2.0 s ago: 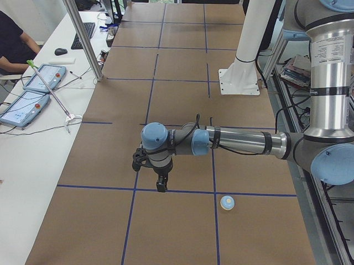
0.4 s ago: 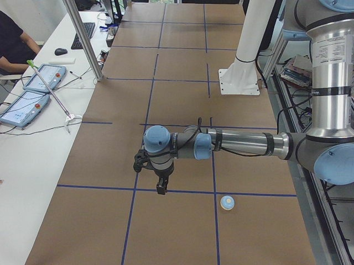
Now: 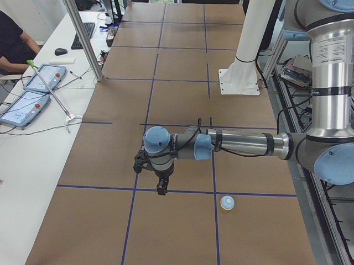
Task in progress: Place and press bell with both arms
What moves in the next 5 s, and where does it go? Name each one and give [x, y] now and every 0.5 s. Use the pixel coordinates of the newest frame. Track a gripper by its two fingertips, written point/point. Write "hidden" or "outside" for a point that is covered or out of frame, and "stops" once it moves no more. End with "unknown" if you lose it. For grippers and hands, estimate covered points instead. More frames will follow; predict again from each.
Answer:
small blue bell: [227, 203] [227, 203] [227, 203] [227, 203] [227, 203] [227, 203] [227, 203] [223, 191] [216, 172] [208, 153] [196, 126]
left gripper: [161, 195]/[163, 193] [174, 199]/[176, 196] [191, 202]/[193, 199] [208, 206]/[209, 203] [217, 210]/[219, 205] [220, 212]/[222, 206] [220, 213]/[222, 206] [216, 202]/[218, 195] [209, 182]/[211, 175] [202, 161]/[204, 156] [192, 134]/[193, 129]

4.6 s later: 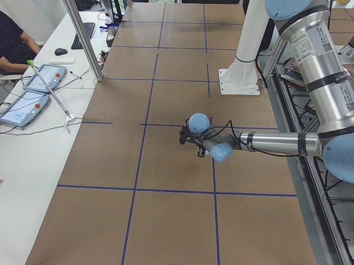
small blue bell: [207, 149] [194, 121] [180, 93] [172, 78] [169, 77] [167, 78] [166, 78] [166, 79] [165, 79] hidden hidden
left gripper: [201, 157]/[203, 152] [190, 128]/[191, 124] [178, 98]/[179, 95] [171, 82]/[172, 79] [168, 82]/[169, 79] [166, 82]/[166, 79] [162, 82]/[163, 80] [159, 83]/[160, 80] [157, 85]/[158, 83] [160, 95]/[160, 93] [162, 101]/[162, 99]
right gripper: outside outside outside outside outside outside outside outside [167, 20]/[167, 19] [168, 43]/[168, 42] [168, 58]/[168, 57]

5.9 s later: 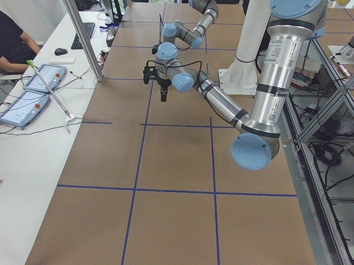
left gripper: [164, 102]/[164, 99] [164, 102]/[164, 99] [161, 114]/[162, 111] [159, 127]/[160, 125] [156, 141]/[158, 138] [160, 157]/[162, 155] [166, 174]/[167, 172] [171, 192]/[172, 190] [169, 192]/[170, 189] [165, 186]/[167, 184] [165, 189]/[167, 187]
right gripper: [166, 70]/[166, 68] [165, 71]/[165, 69] [168, 54]/[168, 53] [170, 36]/[170, 35] [173, 17]/[173, 16] [177, 12]/[177, 11] [180, 9]/[180, 8] [184, 7]/[184, 6] stops

